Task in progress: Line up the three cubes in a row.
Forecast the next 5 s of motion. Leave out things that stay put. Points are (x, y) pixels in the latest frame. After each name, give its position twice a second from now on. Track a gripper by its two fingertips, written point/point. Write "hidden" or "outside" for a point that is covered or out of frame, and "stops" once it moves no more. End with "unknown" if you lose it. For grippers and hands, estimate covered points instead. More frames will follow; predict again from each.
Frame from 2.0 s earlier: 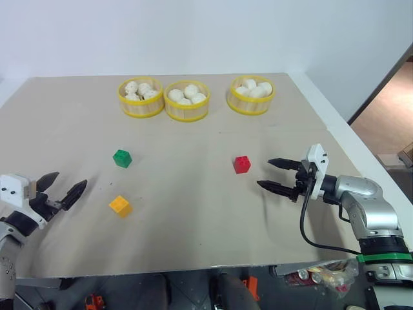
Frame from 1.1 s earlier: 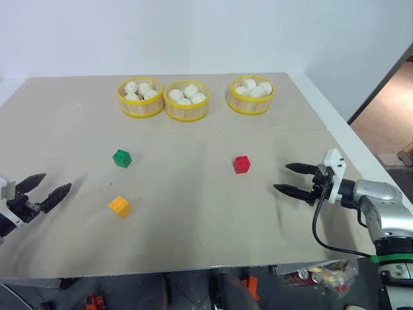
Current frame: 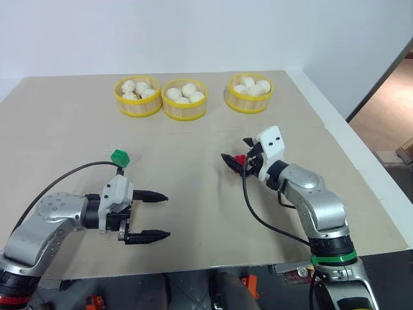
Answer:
red cube: (241, 165) (237, 163) (239, 158) (241, 156) (233, 149) (220, 192) (221, 191) stops
left gripper: (168, 198)/(170, 233) (180, 194)/(182, 229) (180, 196)/(182, 230) (174, 198)/(176, 232) (172, 191)/(177, 223) (165, 178)/(177, 207) (164, 179)/(176, 208) (163, 180)/(175, 208) (147, 170)/(163, 194) (111, 144)/(134, 159) (103, 142)/(126, 154)
right gripper: (243, 139)/(221, 154) (246, 155)/(230, 156) (247, 159)/(234, 165) (248, 158)/(235, 164) (238, 151)/(231, 159) (225, 188)/(225, 202) (226, 184)/(226, 201) (226, 181)/(227, 201) (223, 172)/(225, 198) (216, 161)/(218, 189) (214, 155)/(215, 185)

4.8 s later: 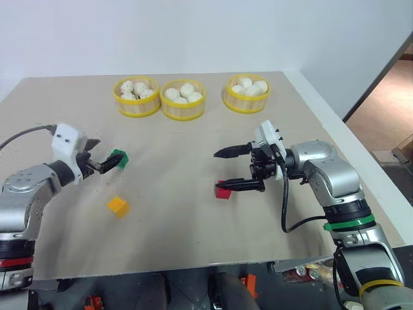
green cube: (119, 158) (119, 158) (119, 158) (124, 156) (146, 163) (178, 180) (194, 189) stops
left gripper: (101, 141)/(123, 154) (106, 145)/(129, 154) (114, 151)/(134, 158) (121, 152)/(133, 160) (145, 157)/(152, 169) (178, 172)/(183, 188) (192, 180)/(196, 197) (191, 179)/(195, 200) (190, 178)/(193, 203) (165, 152)/(179, 176) (127, 159)/(152, 176)
right gripper: (214, 156)/(215, 185) (214, 155)/(214, 185) (214, 154)/(214, 185) (212, 138)/(209, 166) (215, 134)/(212, 161) (223, 146)/(219, 173) (227, 154)/(224, 182) (225, 155)/(223, 184) (223, 156)/(223, 187) (226, 156)/(226, 187) (227, 157)/(228, 188)

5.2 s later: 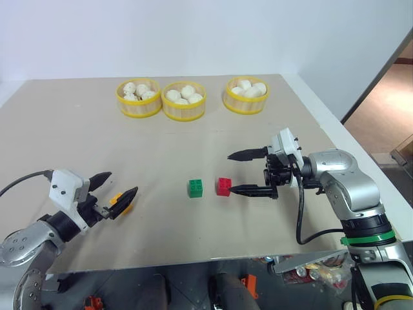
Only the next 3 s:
yellow cube: (119, 206) (119, 206) (121, 209) (135, 202) (152, 195) (163, 195) (163, 195)
left gripper: (112, 172)/(138, 187) (114, 191)/(137, 206) (120, 201)/(136, 211) (133, 195)/(148, 207) (152, 188)/(162, 203) (163, 187)/(172, 203) (167, 186)/(171, 205)
right gripper: (227, 158)/(228, 189) (226, 163)/(228, 194) (225, 173)/(233, 208) (223, 169)/(230, 203) (221, 160)/(222, 190) (222, 157)/(221, 187) (223, 157)/(221, 187)

